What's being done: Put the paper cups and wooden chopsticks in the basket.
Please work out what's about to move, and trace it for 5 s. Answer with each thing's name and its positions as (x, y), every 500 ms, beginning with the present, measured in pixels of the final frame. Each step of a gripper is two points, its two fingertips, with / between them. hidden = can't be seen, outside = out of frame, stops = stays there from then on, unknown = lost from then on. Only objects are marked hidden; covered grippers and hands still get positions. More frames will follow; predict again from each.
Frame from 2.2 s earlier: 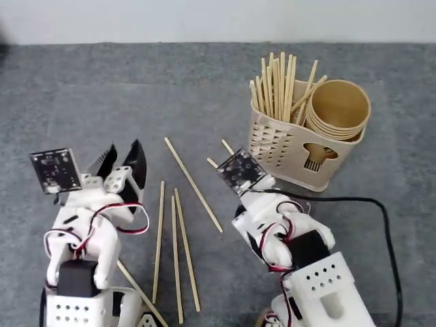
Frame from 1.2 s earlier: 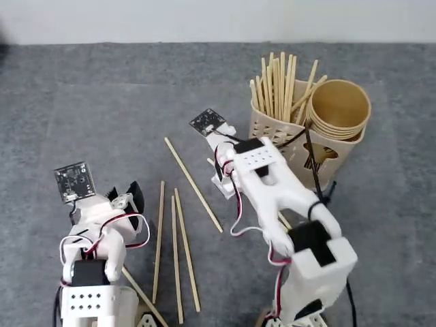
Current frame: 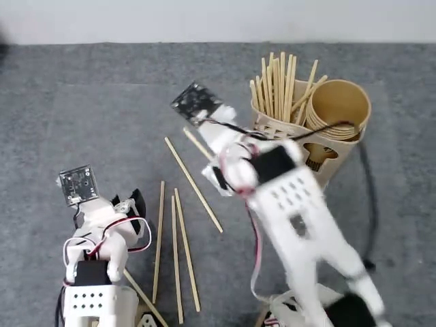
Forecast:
wooden chopstick: (233, 178) (247, 154) (261, 129) (275, 104) stops
wooden chopstick: (158, 242) (158, 242) (158, 242) (158, 242) (158, 242) (158, 242) (158, 242) (158, 242) (157, 241) (155, 219) (157, 153)
left gripper: (117, 195)/(137, 189) (118, 196)/(137, 191) (118, 198)/(138, 192) (119, 199)/(138, 193) (122, 202)/(142, 196) (122, 198)/(143, 193) (126, 196)/(148, 192) (140, 210)/(161, 209) (150, 214)/(165, 215) (153, 187)/(161, 188) (151, 123)/(159, 122)
right gripper: (222, 174)/(229, 168) (249, 132)/(266, 128) (276, 91)/(302, 88) (302, 50)/(339, 48) (264, 152)/(287, 147) (249, 201)/(266, 195) (248, 206)/(265, 200) (248, 206)/(265, 200) (248, 206)/(265, 200) (248, 209)/(265, 203) (249, 214)/(266, 208)

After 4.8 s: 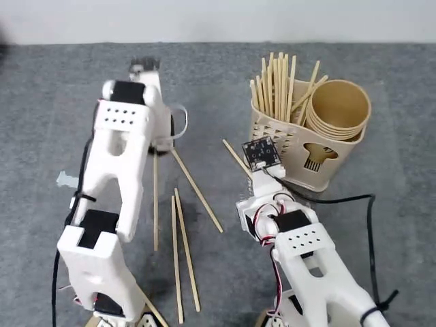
wooden chopstick: (155, 187) (159, 102) (219, 56) (258, 58) (264, 94) (266, 112) stops
left gripper: (152, 153)/(160, 153) (149, 78)/(157, 76) (202, 20)/(212, 17) (244, 16)/(258, 12) (259, 44)/(280, 40) (211, 37)/(238, 31) (119, 25)/(143, 18) (81, 84)/(99, 78) (83, 163)/(100, 158) (88, 203)/(104, 198) (92, 213)/(107, 208)
right gripper: (249, 213)/(266, 206) (249, 215)/(266, 209) (249, 215)/(266, 209) (249, 215)/(266, 209) (249, 215)/(266, 209) (249, 215)/(266, 209) (249, 210)/(266, 203) (234, 201)/(251, 193) (211, 196)/(227, 185) (187, 186)/(204, 175) (185, 183)/(196, 176)

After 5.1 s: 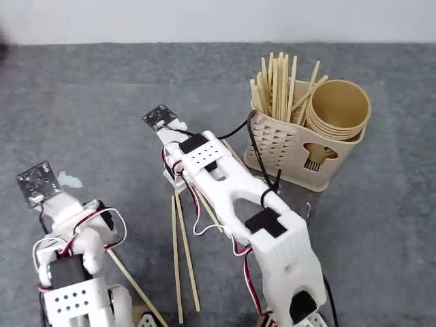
wooden chopstick: (193, 185) (203, 186) (235, 132) (286, 54) (287, 65) (283, 104) stops
wooden chopstick: (258, 185) (258, 185) (258, 185) (258, 185) (258, 185) (258, 185) (258, 185) (258, 185) (258, 185) (255, 187) (244, 193)
right gripper: (185, 183)/(195, 176) (194, 176)/(200, 171) (227, 123)/(235, 120) (281, 46)/(291, 45) (286, 49)/(299, 48) (288, 72)/(312, 69) (269, 161)/(286, 154) (262, 204)/(277, 194) (263, 208)/(276, 199) (262, 203)/(272, 196) (251, 205)/(257, 199)

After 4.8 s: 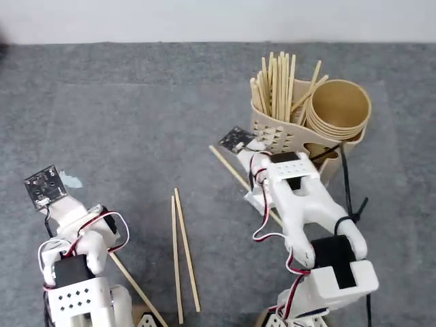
wooden chopstick: (249, 189) (236, 199) (230, 194) (230, 179) (230, 163) (278, 87) (303, 46) (295, 67) (291, 92) (290, 100) (290, 100)
left gripper: (95, 215)/(108, 211) (95, 215)/(108, 211) (95, 215)/(108, 211) (95, 215)/(108, 211) (95, 215)/(108, 211) (95, 215)/(108, 211) (95, 215)/(108, 211) (95, 215)/(108, 211) (94, 214)/(108, 209) (93, 202)/(108, 200) (120, 187)/(134, 187)
right gripper: (258, 203)/(264, 197) (240, 208)/(247, 202) (229, 197)/(235, 191) (221, 175)/(228, 168) (214, 153)/(221, 146) (268, 57)/(277, 55) (298, 10)/(308, 10) (295, 35)/(313, 34) (271, 93)/(293, 90) (252, 165)/(271, 160) (255, 188)/(272, 185)

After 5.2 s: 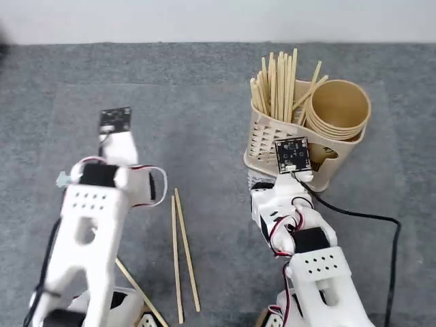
wooden chopstick: (176, 259) (176, 259) (173, 259) (169, 260) stops
wooden chopstick: (187, 249) (187, 249) (182, 250) (177, 251) (176, 252) (178, 252) (178, 252) (178, 252) (175, 251) stops
wooden chopstick: (131, 279) (131, 279) (131, 278) (130, 277) (130, 277) (130, 277) (130, 277) (130, 277) (130, 277) (153, 263) (134, 275)
left gripper: (138, 181)/(152, 181) (168, 202)/(183, 203) (168, 200)/(181, 201) (169, 197)/(179, 198) (166, 200)/(174, 201) (160, 208)/(169, 209) (157, 213)/(170, 215) (166, 224)/(195, 227) (171, 225)/(182, 227) (174, 219)/(183, 221) (174, 204)/(185, 205)
right gripper: (258, 185)/(275, 184) (266, 181)/(283, 181) stops

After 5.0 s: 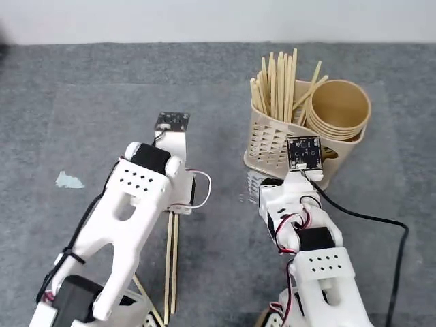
wooden chopstick: (168, 260) (168, 260) (168, 260) (164, 253) (172, 208) (198, 109) (240, 35) (252, 65) (264, 95) (272, 113) (272, 113)
wooden chopstick: (175, 251) (175, 251) (186, 250) stops
wooden chopstick: (134, 275) (134, 275) (134, 275) (142, 265) (134, 268) (137, 266) stops
left gripper: (174, 204)/(185, 205) (161, 244)/(177, 249) (162, 242)/(181, 246) (162, 235)/(172, 237) (170, 185)/(178, 186) (192, 99)/(200, 97) (223, 10)/(233, 7) (200, 46)/(214, 43) (177, 82)/(194, 80) (144, 127)/(162, 125) (95, 187)/(112, 182)

